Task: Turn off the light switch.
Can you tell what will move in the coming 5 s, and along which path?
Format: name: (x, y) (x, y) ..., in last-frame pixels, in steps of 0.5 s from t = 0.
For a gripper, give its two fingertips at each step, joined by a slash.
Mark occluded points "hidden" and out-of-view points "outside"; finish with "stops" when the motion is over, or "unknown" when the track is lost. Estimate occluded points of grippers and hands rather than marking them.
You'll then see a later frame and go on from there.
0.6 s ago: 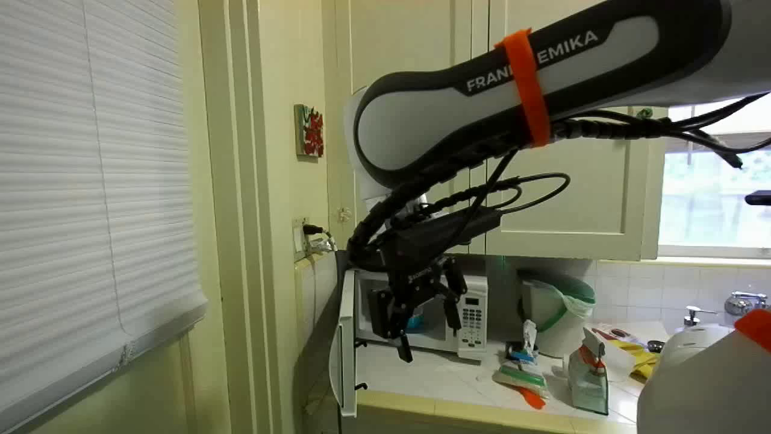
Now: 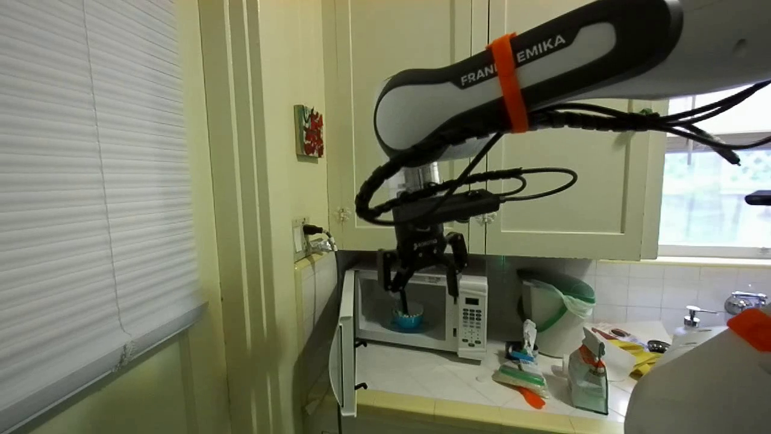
gripper: (453, 295)/(408, 310) (417, 246)/(380, 252) (386, 246)/(356, 254) (382, 246)/(352, 254) (361, 247)/(335, 256) (342, 257)/(326, 264) (324, 254)/(322, 255) (310, 249)/(310, 250) (304, 243)/(303, 243) stops

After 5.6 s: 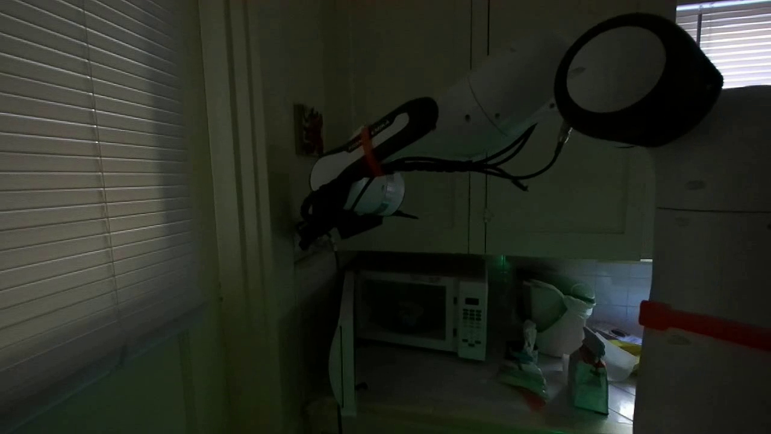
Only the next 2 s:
gripper: (303, 247)/(303, 247) (312, 245)/(312, 245) (329, 245)/(328, 245) (344, 243)/(331, 246) (362, 240)/(332, 247)

